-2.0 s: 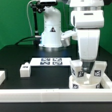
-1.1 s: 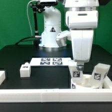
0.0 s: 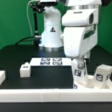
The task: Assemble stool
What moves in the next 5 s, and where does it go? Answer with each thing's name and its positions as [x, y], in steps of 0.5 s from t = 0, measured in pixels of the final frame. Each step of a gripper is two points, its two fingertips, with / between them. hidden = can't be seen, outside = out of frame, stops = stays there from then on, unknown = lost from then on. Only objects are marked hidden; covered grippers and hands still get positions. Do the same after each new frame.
white tagged stool leg: [79, 72] [80, 71] [81, 71] [83, 72] [85, 72] [87, 73] [90, 74] [92, 74] stops
white tagged stool leg: [103, 76] [103, 76] [103, 76] [103, 75] [103, 75] [103, 74] [103, 72] stops
gripper: [82, 68]/[85, 65] [79, 68]/[87, 65] [78, 67]/[89, 66] [77, 67]/[89, 67] [75, 67]/[86, 67] [79, 67]/[88, 68] [84, 67]/[90, 69] [87, 67]/[90, 70] [87, 64]/[95, 68] [86, 63]/[101, 64] [83, 66]/[105, 62]

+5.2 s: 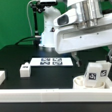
white tagged stool leg: [93, 75] [93, 75] [93, 75] [93, 75] [93, 75] [93, 74] [91, 75] [88, 75] [89, 76] [89, 76] [92, 75]
white tagged stool leg: [103, 72] [103, 72] [103, 72] [103, 72] [103, 72] [102, 72] [101, 72] [99, 72] [101, 71] [102, 71] [100, 70]
round white stool seat: [89, 85] [89, 85] [89, 85] [89, 85] [89, 85] [89, 85] [87, 85] [86, 85] [88, 85] [89, 85] [89, 85]
gripper: [83, 65]/[106, 62] [82, 67]/[103, 62] [85, 69]/[99, 63] [86, 70]/[94, 64] [87, 71]/[89, 66] [88, 70]/[88, 67] [84, 70]/[86, 67] [81, 70]/[88, 68] [81, 70]/[91, 68] [81, 69]/[93, 68] [86, 68]/[97, 68]

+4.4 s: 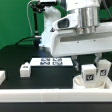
white tagged stool leg: [89, 76] [91, 75] [94, 75] [95, 74] [96, 74] [97, 73] [97, 73] [97, 73] [98, 74] stops
white tagged stool leg: [103, 71] [100, 71] [98, 70] [94, 70] [89, 69] [85, 69] stops
gripper: [81, 70]/[93, 68] [84, 69]/[96, 68] [91, 68]/[101, 69] [98, 67]/[106, 69] [101, 67]/[105, 70] [105, 67]/[105, 70] [103, 65]/[106, 71] [100, 61]/[111, 65] [96, 62]/outside [94, 61]/outside [93, 63]/outside

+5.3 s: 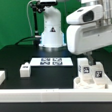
white tagged stool leg: [85, 69] [85, 69] [85, 69] [85, 69] [86, 69] [88, 69] [90, 69] [91, 68] [91, 68] [90, 69] [90, 69]
gripper: [95, 64]/[111, 58] [97, 65]/[109, 59] [102, 67]/[104, 60] [103, 69]/[98, 63] [101, 69]/[97, 65] [99, 69]/[97, 65] [98, 69]/[99, 66] [96, 68]/[103, 66] [94, 68]/[104, 66] [93, 68]/[105, 67] [94, 67]/[106, 68]

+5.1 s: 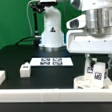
white tagged stool leg: [100, 75] [101, 75] [103, 75] [103, 76] [104, 76] [102, 75] [99, 74] stops
white tagged stool leg: [90, 69] [90, 69] [90, 69] [90, 68] [90, 66] [89, 66] [85, 68] stops
round white stool seat: [90, 85] [90, 85] [90, 85] [89, 84] [88, 82] [87, 81] [87, 84] stops
gripper: [95, 67]/[106, 68] [97, 67]/[107, 68] [99, 66]/[107, 69] [103, 66]/[107, 69] [108, 66]/[108, 69] [110, 66]/[108, 69] [107, 60]/[107, 65] [99, 56]/[102, 60] [90, 58]/[98, 60] [74, 60]/[86, 61] [67, 62]/[85, 62]

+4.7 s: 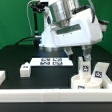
gripper: [73, 60]/[86, 61] [64, 64]/[84, 64] [62, 66]/[82, 64] [38, 68]/[58, 67] [28, 68]/[48, 67] [18, 69]/[37, 68] [11, 69]/[29, 70] [13, 69]/[30, 69] [17, 69]/[33, 69] [15, 71]/[32, 71] [16, 70]/[33, 70]

